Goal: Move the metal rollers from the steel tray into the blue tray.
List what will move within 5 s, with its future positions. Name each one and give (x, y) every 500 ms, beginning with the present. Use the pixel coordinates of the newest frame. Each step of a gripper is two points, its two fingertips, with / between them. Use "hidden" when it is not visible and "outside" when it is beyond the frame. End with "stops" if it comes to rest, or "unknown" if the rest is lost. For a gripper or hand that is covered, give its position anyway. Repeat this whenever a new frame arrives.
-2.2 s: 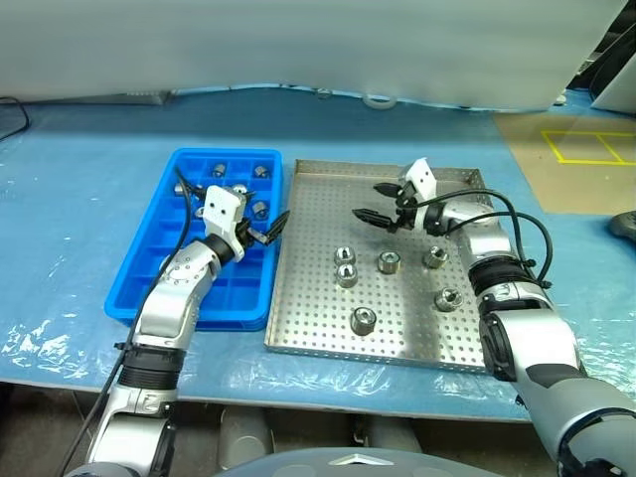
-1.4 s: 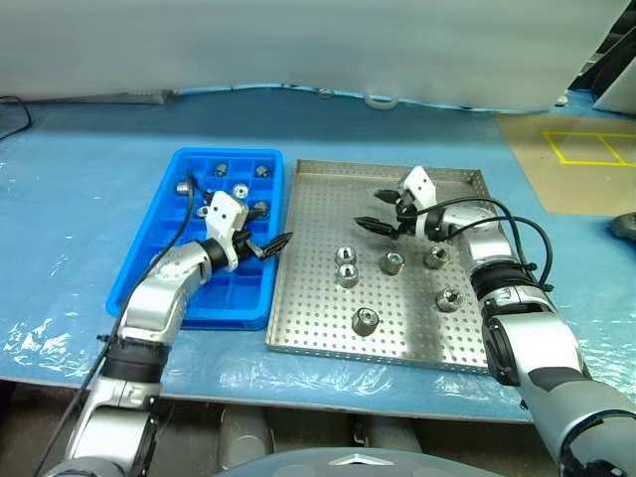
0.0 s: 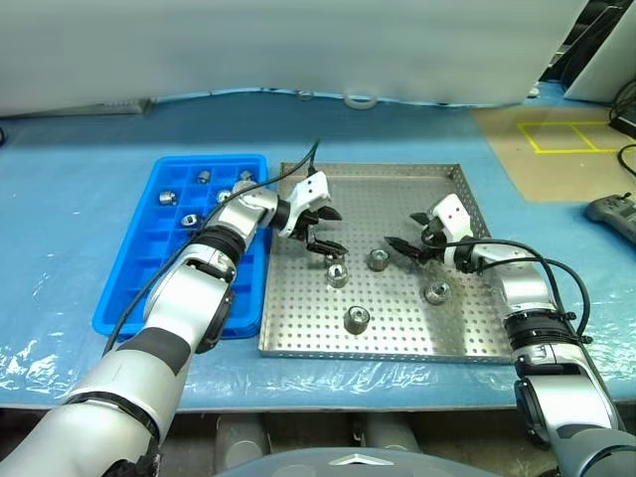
metal roller: (334, 258) (328, 259) (319, 260) (317, 258) hidden hidden hidden hidden (279, 129) (258, 141) (250, 154)
metal roller: (337, 275) (335, 278) (329, 277) (327, 239) (310, 179) (297, 173) (303, 179) (313, 153) (303, 133) (284, 143) (276, 156)
metal roller: (378, 259) (375, 259) (371, 258) (370, 258) (375, 262) (384, 263) (388, 259) (387, 258) (393, 259) stops
metal roller: (425, 253) (422, 253) (418, 252) (416, 251) (411, 251) (406, 253) (405, 253) (403, 251) (402, 250) hidden hidden
left gripper: (342, 219)/(349, 251) (344, 229)/(353, 261) (340, 239)/(347, 263) (337, 209)/(344, 223) (304, 149)/(317, 158) (280, 144)/(298, 150) (289, 149)/(306, 157) (241, 142)/(253, 144) (191, 145)/(201, 141) (217, 146)/(226, 141) (247, 139)/(255, 132)
right gripper: (409, 216)/(385, 237) (406, 215)/(382, 237) (403, 214)/(378, 236) (399, 211)/(375, 235) (371, 195)/(353, 208) (321, 178)/(310, 181) (305, 175)/(296, 180) (316, 146)/(307, 153) (307, 127)/(299, 134) (291, 139)/(282, 145) (282, 150)/(274, 157)

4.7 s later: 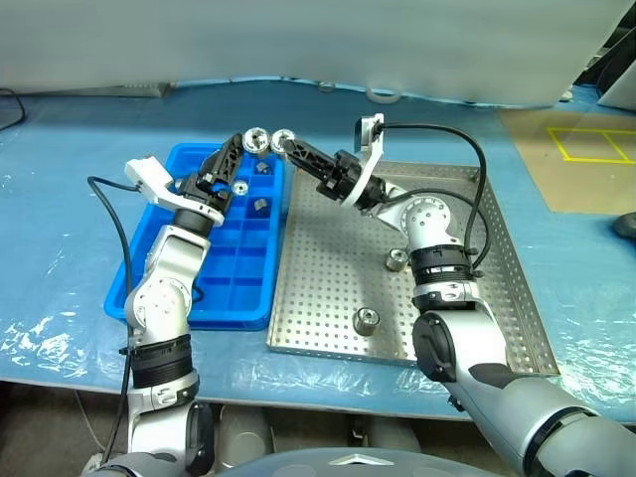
metal roller: (256, 142) (245, 162) (240, 166) hidden hidden (114, 206) (144, 210) (164, 222) (169, 233) (184, 222) (208, 212)
metal roller: (283, 143) (271, 164) (265, 163) (340, 47) (290, 109) (279, 117) (279, 122) (276, 128) (227, 203) (197, 241) (201, 246)
metal roller: (396, 259) (396, 259) (395, 259) (394, 258) (396, 259) (397, 259) (397, 258) (395, 257) hidden (404, 260) (423, 269)
metal roller: hidden hidden hidden (410, 251) hidden hidden hidden hidden hidden (421, 256) (442, 266)
left gripper: (233, 140)/(240, 133) (257, 138)/(265, 131) (240, 132)/(246, 125) (91, 91)/(111, 87) (124, 161)/(139, 153) (110, 177)/(132, 173) (138, 187)/(157, 186) (150, 201)/(177, 194) (49, 156)/(96, 145) (95, 238)/(145, 240) (123, 277)/(171, 277)
right gripper: (292, 140)/(283, 146) (275, 157)/(267, 164) (270, 158)/(262, 164) (346, 37)/(332, 45) (296, 98)/(286, 107) (286, 108)/(276, 119) (286, 113)/(277, 124) (283, 119)/(274, 130) (229, 195)/(220, 206) (195, 233)/(190, 249) (204, 236)/(195, 256)

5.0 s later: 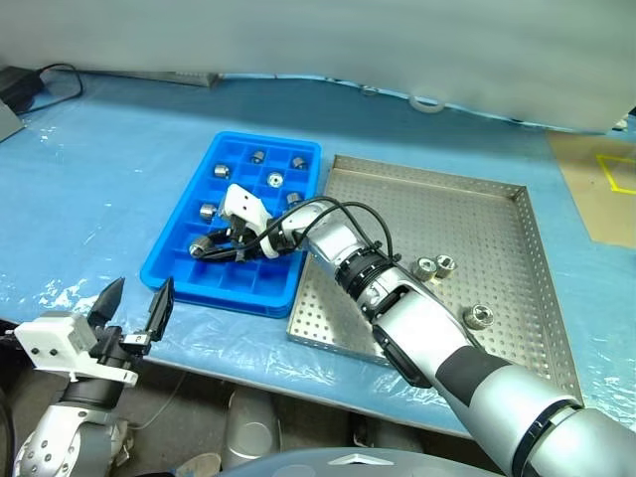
metal roller: (208, 212) (226, 207) (256, 200) (266, 199) (266, 199) hidden hidden hidden hidden (184, 236) (183, 236)
metal roller: (201, 246) (174, 262) (163, 267) (176, 241) (190, 231) (205, 233) (213, 236) hidden hidden (156, 290) (155, 291)
metal roller: (423, 269) (440, 277) (467, 293) (476, 298) (475, 297) (468, 293) (462, 289) hidden hidden (388, 262) (386, 262)
metal roller: (442, 266) (460, 276) (489, 293) (498, 299) (498, 298) (491, 293) (485, 289) hidden hidden (404, 258) (403, 258)
left gripper: (123, 277)/(171, 277) (115, 298)/(165, 290) (109, 314)/(158, 300) (127, 298)/(173, 288) (135, 292)/(182, 283) (145, 287)/(191, 279) (168, 270)/(210, 266) (209, 236)/(244, 241) (249, 202)/(278, 216) (294, 198)/(317, 218) (338, 231)/(354, 256)
right gripper: (204, 236)/(195, 256) (177, 250)/(169, 274) (164, 253)/(158, 279) (172, 232)/(169, 253) (186, 223)/(184, 243) (201, 225)/(199, 242) (219, 218)/(214, 235) (243, 193)/(232, 213) (268, 167)/(251, 190) (335, 170)/(312, 187) (385, 175)/(363, 186)

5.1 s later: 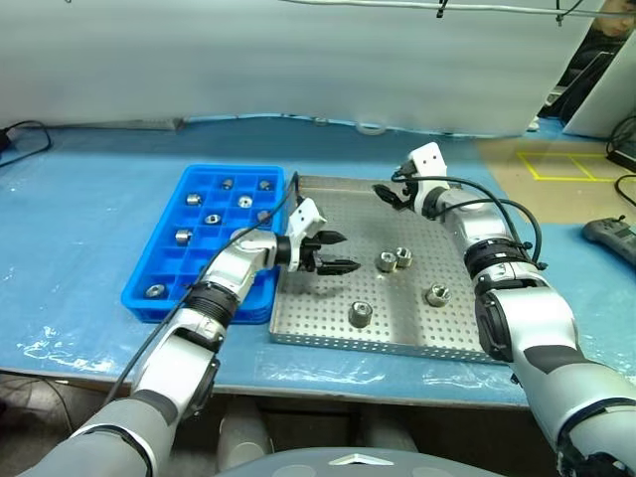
metal roller: (183, 236) (170, 242) (171, 242) (160, 244) (156, 244) (162, 237) (166, 235) (164, 236) stops
metal roller: (155, 291) (146, 300) (146, 299) (136, 305) (132, 308) hidden hidden hidden hidden (137, 302) (136, 303)
metal roller: (386, 261) (375, 258) (375, 259) (371, 255) (373, 254) (384, 255) (387, 256) (386, 256) (385, 255) (383, 254) (373, 245)
metal roller: (402, 257) (391, 253) (392, 253) (388, 249) (391, 248) (399, 249) (401, 251) (402, 251) (402, 249) (400, 248) (392, 240)
metal roller: (360, 314) (351, 313) (352, 313) (346, 298) (330, 233) (218, 179) (155, 255) hidden hidden hidden hidden
left gripper: (347, 238)/(361, 265) (368, 277)/(377, 306) (356, 287)/(365, 315) (359, 281)/(368, 307) (338, 225)/(350, 237) (215, 166)/(237, 169) (149, 247)/(171, 241) (186, 228)/(214, 234) (236, 198)/(268, 218) (287, 201)/(312, 225) (297, 201)/(323, 224)
right gripper: (394, 176)/(373, 186) (402, 187)/(384, 197) (394, 185)/(374, 196) (392, 184)/(373, 195) (381, 186)/(363, 196) (349, 191)/(330, 203) (342, 197)/(323, 209) (355, 183)/(334, 198) (374, 165)/(350, 183) (401, 203)/(387, 228) (389, 208)/(376, 231)

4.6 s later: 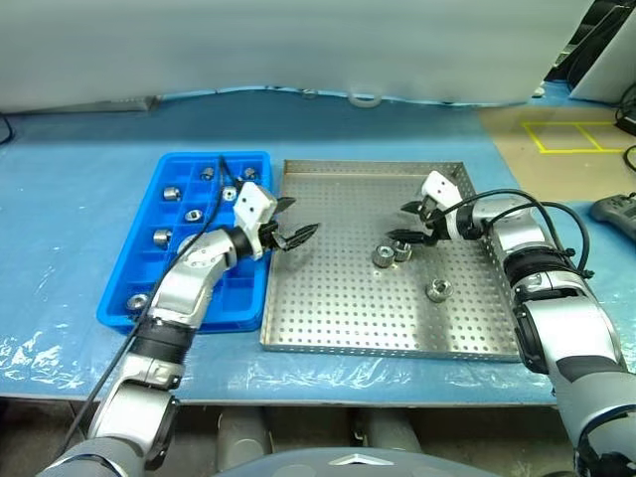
metal roller: (383, 256) (370, 242) (358, 227) (338, 205) (321, 210) (307, 205) (305, 161) (284, 128) (261, 171) (248, 189) (243, 187)
metal roller: (401, 250) (389, 238) (377, 226) (357, 205) (342, 211) (328, 208) (321, 172) (298, 143) (280, 179) (269, 195) (264, 191)
left gripper: (295, 200)/(320, 224) (298, 201)/(323, 224) (301, 203)/(326, 224) (297, 191)/(325, 208) (303, 197)/(326, 209) (293, 195)/(311, 202) (220, 163)/(229, 162) (164, 153)/(168, 146) (222, 160)/(228, 153) (249, 167)/(256, 161) (241, 164)/(247, 158)
right gripper: (399, 209)/(386, 234) (386, 208)/(373, 231) (373, 207)/(361, 228) (352, 196)/(342, 216) (337, 202)/(328, 222) (325, 200)/(316, 219) (320, 164)/(309, 175) (298, 137)/(287, 145) (276, 170)/(264, 185) (264, 186)/(252, 203) (260, 182)/(248, 199)

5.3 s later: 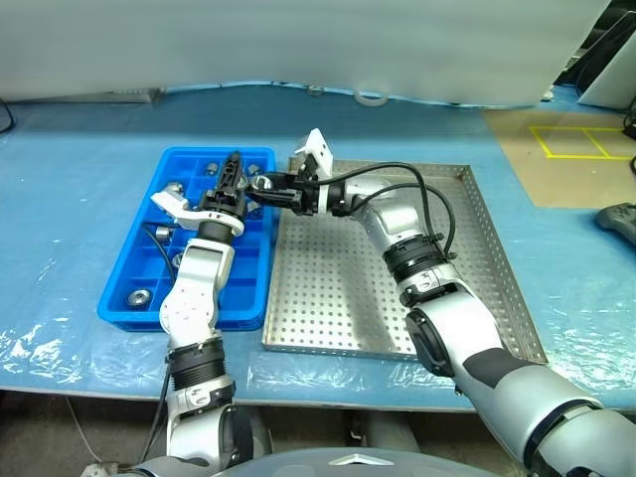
metal roller: (164, 233) (163, 233) (163, 232) (170, 229) (192, 219) (188, 220) (182, 223) (181, 224) (180, 225) (196, 214) (213, 200)
metal roller: (138, 298) hidden (138, 298) (144, 292) (163, 278) hidden hidden hidden hidden hidden hidden
metal roller: (238, 182) (173, 177) (121, 188) (81, 229) (79, 268) (147, 255) (187, 260) (186, 270) (186, 280) (201, 263) (238, 249)
metal roller: (260, 185) (243, 185) (235, 202) (242, 207) (238, 215) (238, 222) (234, 228) (233, 228) (232, 229) (244, 218) (258, 206)
metal roller: (181, 260) (181, 260) (181, 260) (187, 256) (206, 246) (201, 250) (196, 253) (195, 253) (194, 253) (208, 241) (223, 225)
left gripper: (232, 157)/(237, 151) (163, 151)/(159, 142) (111, 158)/(110, 149) (78, 201)/(91, 191) (78, 240)/(96, 232) (153, 230)/(167, 230) (194, 239)/(210, 239) (196, 250)/(211, 252) (198, 261)/(213, 264) (210, 244)/(226, 248) (215, 234)/(243, 241)
right gripper: (257, 176)/(245, 193) (240, 177)/(228, 192) (232, 193)/(221, 213) (241, 198)/(229, 213) (240, 205)/(228, 223) (256, 189)/(238, 210) (269, 179)/(249, 201) (270, 179)/(250, 202) (270, 179)/(250, 203) (270, 182)/(249, 204) (267, 189)/(246, 211)

